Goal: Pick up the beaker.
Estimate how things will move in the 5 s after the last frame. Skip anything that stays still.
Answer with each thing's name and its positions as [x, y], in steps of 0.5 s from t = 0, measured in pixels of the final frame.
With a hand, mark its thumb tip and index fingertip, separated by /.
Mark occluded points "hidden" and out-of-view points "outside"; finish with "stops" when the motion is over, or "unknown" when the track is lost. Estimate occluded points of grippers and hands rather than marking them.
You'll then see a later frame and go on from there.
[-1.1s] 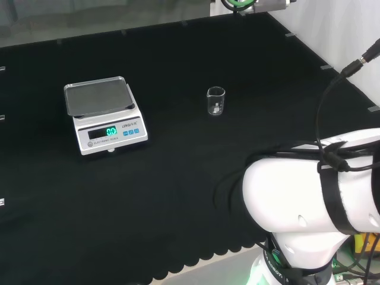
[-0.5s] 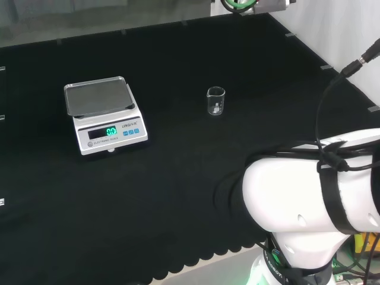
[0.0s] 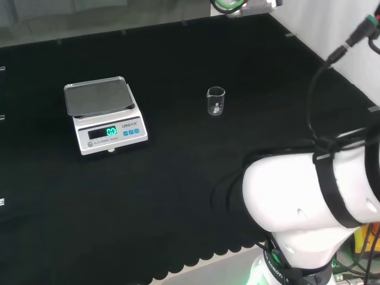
white robot hand: outside [158, 12]/[201, 0] [165, 23]/[203, 7] [174, 40]/[207, 22] [179, 57]/[211, 39] [185, 74]/[216, 57] [187, 88]/[217, 71] [186, 99]/[214, 80] [194, 105]/[215, 87] [205, 110]/[217, 94] [207, 111]/[220, 95]

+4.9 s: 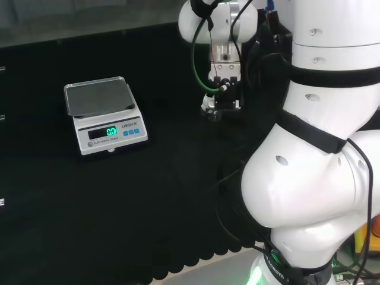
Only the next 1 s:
small clear glass beaker: [215, 107] [216, 101] [209, 83]
white robot hand: [206, 112]/[219, 97] [209, 104]/[222, 89] [201, 84]/[214, 70]

